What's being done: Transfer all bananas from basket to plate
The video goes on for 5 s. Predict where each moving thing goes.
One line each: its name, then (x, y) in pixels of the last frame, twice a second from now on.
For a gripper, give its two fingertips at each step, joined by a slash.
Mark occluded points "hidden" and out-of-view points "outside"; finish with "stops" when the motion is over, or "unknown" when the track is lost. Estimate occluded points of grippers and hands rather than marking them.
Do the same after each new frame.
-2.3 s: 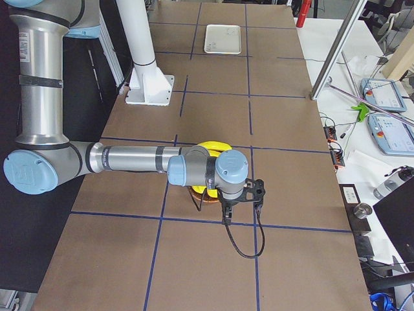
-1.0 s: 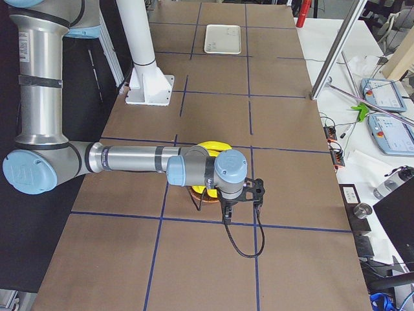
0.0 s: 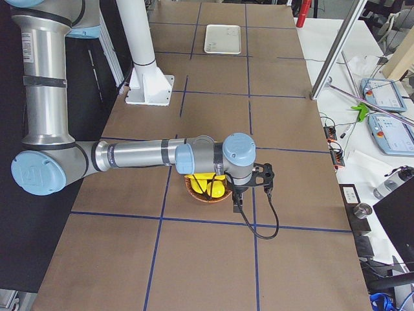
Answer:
yellow banana: hidden hidden hidden (212, 147) (212, 147) (212, 147) (212, 146) (213, 145) (216, 135) (223, 106) (231, 78)
robot's left gripper: outside outside outside outside outside outside outside outside outside outside (237, 8)/(239, 11)
robot's right gripper: (236, 185)/(236, 208) (241, 170)/(244, 192) (231, 134)/(232, 152) (217, 117)/(217, 133) (210, 126)/(210, 141) (206, 137)/(206, 151) (206, 142)/(206, 151) (205, 143)/(206, 148) (209, 133)/(209, 139) (221, 103)/(221, 109) (227, 71)/(226, 77)

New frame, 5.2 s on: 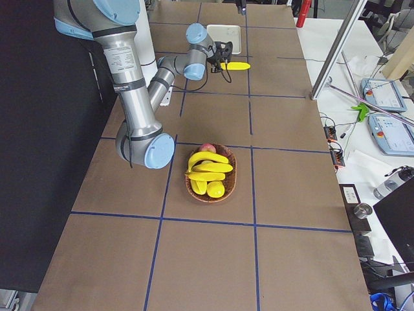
yellow banana: (234, 66) (226, 61) (219, 56) (218, 55) (217, 54) (217, 54) (219, 50) (224, 41) (229, 31) stops
robot's left gripper: (239, 15)/(243, 16) (239, 29)/(245, 27) (229, 38)/(233, 35) (222, 51)/(225, 48) (219, 58)/(221, 55) (220, 60)/(221, 59) (221, 59)/(223, 58) (232, 53)/(234, 54) (234, 32)/(235, 34) (230, 26)/(232, 28) (229, 27)/(231, 29)
robot's right gripper: (222, 64)/(221, 70) (209, 53)/(208, 60) (207, 54)/(207, 60) (206, 53)/(206, 59) (206, 52)/(206, 59) (205, 51)/(204, 59) (203, 45)/(203, 61) (212, 47)/(210, 63) (222, 64)/(221, 79) (224, 72)/(223, 86) (225, 73)/(225, 88)

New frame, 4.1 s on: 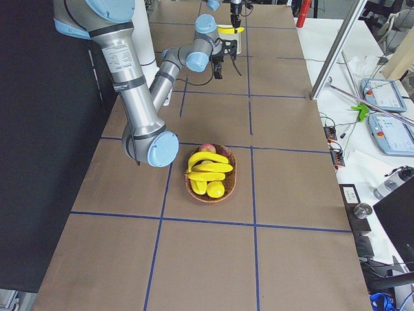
robot's right gripper: (222, 66)/(221, 81) (224, 72)/(224, 87) (225, 74)/(225, 88) (227, 85)/(227, 99) (225, 111)/(227, 126) (217, 133)/(218, 148) (211, 140)/(212, 155) (200, 144)/(202, 158) (198, 147)/(199, 161) (198, 151)/(199, 164) (200, 152)/(200, 159)

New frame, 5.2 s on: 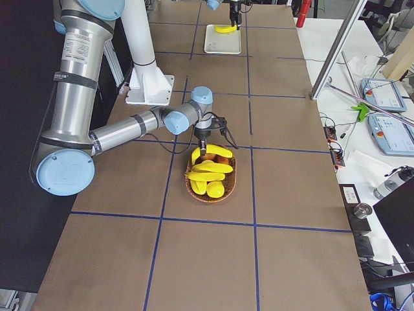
yellow banana: (211, 152) (214, 125) (218, 98) (221, 71) (216, 60) (209, 51) (207, 48) (207, 47) (207, 48) (209, 47) (218, 43)
robot's left gripper: (232, 28)/(237, 31) (234, 29)/(238, 31) (237, 30)/(242, 32) (237, 36)/(242, 34) (226, 46)/(230, 42) (213, 52)/(216, 49) (211, 53)/(213, 50) (210, 52)/(212, 48) (208, 53)/(210, 50) (207, 53)/(209, 52) (212, 51)/(214, 50)
robot's right gripper: (202, 148)/(203, 155) (210, 120)/(211, 128) (222, 79)/(221, 88) (204, 56)/(204, 65) (194, 46)/(195, 54) (193, 42)/(194, 50) (193, 41)/(194, 49) (193, 41)/(194, 49) (193, 41)/(194, 49) (193, 36)/(194, 47) (193, 33)/(194, 50)

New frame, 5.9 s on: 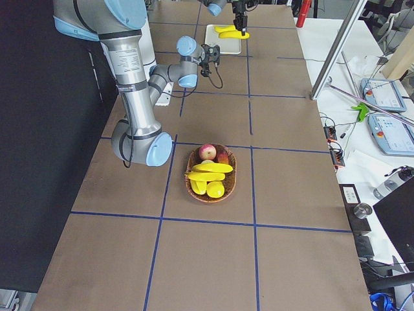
yellow banana: (234, 35) (230, 35) (227, 35) stops
robot's left gripper: (240, 37)/(243, 37) (232, 33)/(234, 34) (229, 33)/(231, 35) (228, 30)/(230, 35) (228, 26)/(231, 30) (229, 22)/(233, 26) (227, 25)/(231, 29) stops
robot's right gripper: (214, 60)/(213, 76) (229, 82)/(229, 96) (232, 91)/(232, 106) (234, 93)/(234, 108) (232, 109)/(232, 124) (222, 129)/(222, 146) (203, 151)/(202, 171) (199, 167)/(199, 187) (199, 167)/(199, 186) (197, 168)/(197, 187) (196, 170)/(197, 187)

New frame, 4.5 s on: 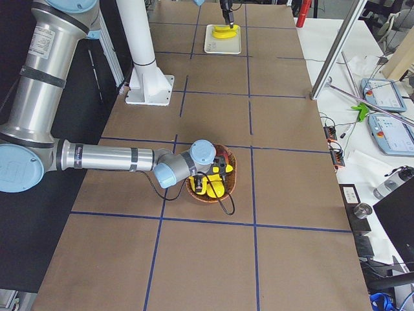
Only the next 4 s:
yellow banana: (206, 178) (206, 177) (206, 176) (214, 163) (231, 137) (249, 111) (256, 89) (245, 76) (234, 63)
robot's left gripper: (227, 26)/(231, 30) (227, 26)/(231, 30) (227, 26)/(231, 30) (227, 27)/(231, 30) (227, 27)/(231, 30) (229, 27)/(233, 30) (230, 33)/(236, 34) (226, 41)/(234, 39) (226, 50)/(235, 48)
robot's right gripper: (197, 168)/(197, 187) (196, 170)/(197, 187) (196, 174)/(197, 182) (199, 169)/(200, 177) (210, 165)/(211, 173) (236, 128)/(237, 137) (243, 83)/(243, 91) (227, 64)/(227, 71) (218, 58)/(218, 65)

